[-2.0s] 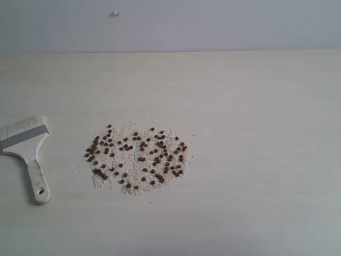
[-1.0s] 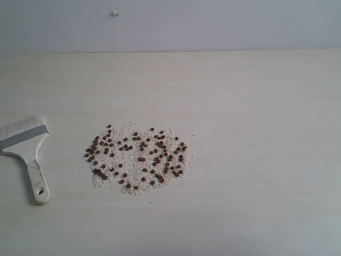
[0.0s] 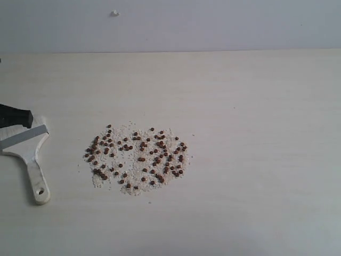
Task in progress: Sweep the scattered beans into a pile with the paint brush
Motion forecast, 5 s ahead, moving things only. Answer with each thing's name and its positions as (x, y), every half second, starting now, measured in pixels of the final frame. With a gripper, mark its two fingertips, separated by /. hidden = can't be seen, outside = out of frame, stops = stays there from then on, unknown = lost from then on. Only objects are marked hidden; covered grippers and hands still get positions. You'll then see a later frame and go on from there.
white paint brush: (28, 154) (28, 154) (28, 154) (28, 154) (29, 153) (29, 153) (35, 149) (41, 144) (37, 134) (32, 109) (50, 92)
robot's left gripper: outside (14, 142)/(14, 142) (24, 130)/(24, 130) (35, 147)/(35, 147) (48, 152)/(21, 168) (56, 156)/(25, 169) (50, 162)/(35, 168) (55, 159)/(40, 166) (61, 141)/(49, 153) (47, 99)/(41, 114) (62, 68)/(66, 83)

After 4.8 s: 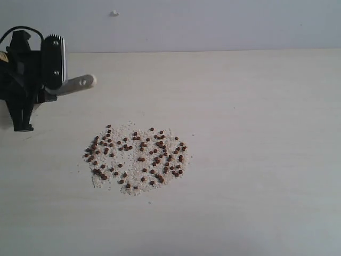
white paint brush: (38, 96) (69, 86) (99, 76) (124, 71) (141, 67) (148, 65) (155, 66) (166, 69) (170, 68) (169, 65) (170, 65)
robot's left gripper: (53, 85)/(53, 100) (81, 70)/(88, 82) (108, 61)/(116, 72) (132, 45)/(142, 55) (148, 47)/(157, 58) (151, 42)/(162, 51) (157, 42)/(168, 51) (167, 45)/(178, 54) (174, 45)/(185, 55) (173, 44)/(184, 53) (173, 43)/(185, 52)
robot's right gripper: outside outside outside outside (217, 43)/(233, 42) (162, 17)/(184, 16) (163, 13)/(184, 14) (163, 23)/(184, 24) (165, 28)/(185, 30) (167, 26)/(185, 30) (167, 21)/(185, 26)

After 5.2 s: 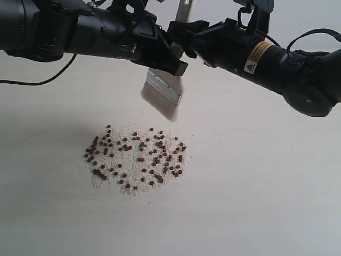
white paint brush: (170, 65) (167, 69) (167, 67) (167, 65) (177, 55) (197, 65) (217, 75) (232, 82) (228, 79) (230, 82) (229, 75)
robot's left gripper: (173, 43)/(185, 52) (174, 44)/(185, 52) (176, 42)/(187, 50) (174, 40)/(189, 51) (165, 33)/(196, 55) (150, 40)/(152, 41) (24, 39)/(24, 39) outside outside outside outside
robot's right gripper: (169, 27)/(186, 32) (175, 29)/(179, 30) (175, 26)/(179, 27) (175, 24)/(180, 25) (186, 15)/(190, 16) (215, 11)/(221, 9) (221, 38)/(226, 36) (219, 52)/(224, 50) (216, 36)/(222, 34) (218, 42)/(224, 39) (217, 46)/(223, 43)

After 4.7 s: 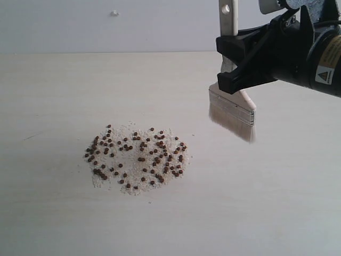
white paint brush: (231, 83) (228, 70) (201, 64) (136, 71) (96, 89) (111, 98) (121, 101) (96, 99) hidden (104, 119) (91, 126)
brown beans and white grains: (136, 158) (136, 158) (136, 158) (136, 158) (136, 158) (138, 159) (140, 159) (141, 159) (142, 159) (146, 159) (149, 159)
robot's right gripper: (217, 42)/(224, 39) (217, 47)/(223, 43) (212, 11)/(218, 10) (131, 32)/(137, 33) (87, 46)/(94, 47) (94, 77)/(101, 78) (122, 68)/(128, 69) (83, 66)/(90, 67) (51, 96)/(59, 95) (90, 92)/(97, 91) (70, 94)/(78, 92)

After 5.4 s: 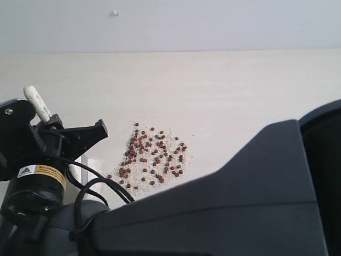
white paint brush: (65, 157) (96, 149) (85, 133) (115, 108) (130, 100) (109, 132) (126, 159) (131, 156) (135, 152) (136, 140) (127, 122)
brown beans and white grains: (150, 159) (155, 158) (155, 158) (155, 158) (155, 158) (155, 158) (155, 158) (155, 158) (155, 158) (154, 155) (154, 151)
robot's right gripper: (49, 123)/(56, 120) (77, 118)/(85, 116) (62, 103)/(70, 100) (61, 86)/(67, 81) (125, 44)/(132, 40) (89, 67)/(94, 61) (107, 159)/(108, 151) (108, 155)/(109, 148) (114, 136)/(116, 131) (122, 111)/(125, 107) (114, 90)/(118, 85)

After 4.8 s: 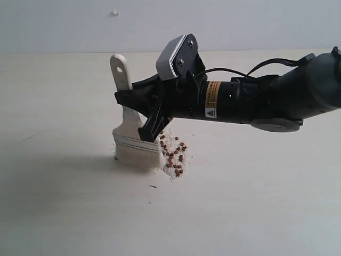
white paint brush: (134, 124) (116, 120) (112, 119) (116, 122) (106, 124) (123, 121) (127, 104) (128, 78) (127, 81) (127, 85) (132, 91)
robot's right gripper: (116, 97)/(119, 92) (108, 71)/(113, 69) (111, 86)/(118, 86) (131, 82)/(138, 82) (101, 92)/(107, 92) (122, 86)/(128, 85) (123, 70)/(129, 70) (114, 47)/(120, 42) (106, 57)/(108, 50) (113, 69)/(114, 62) (113, 80)/(113, 74)

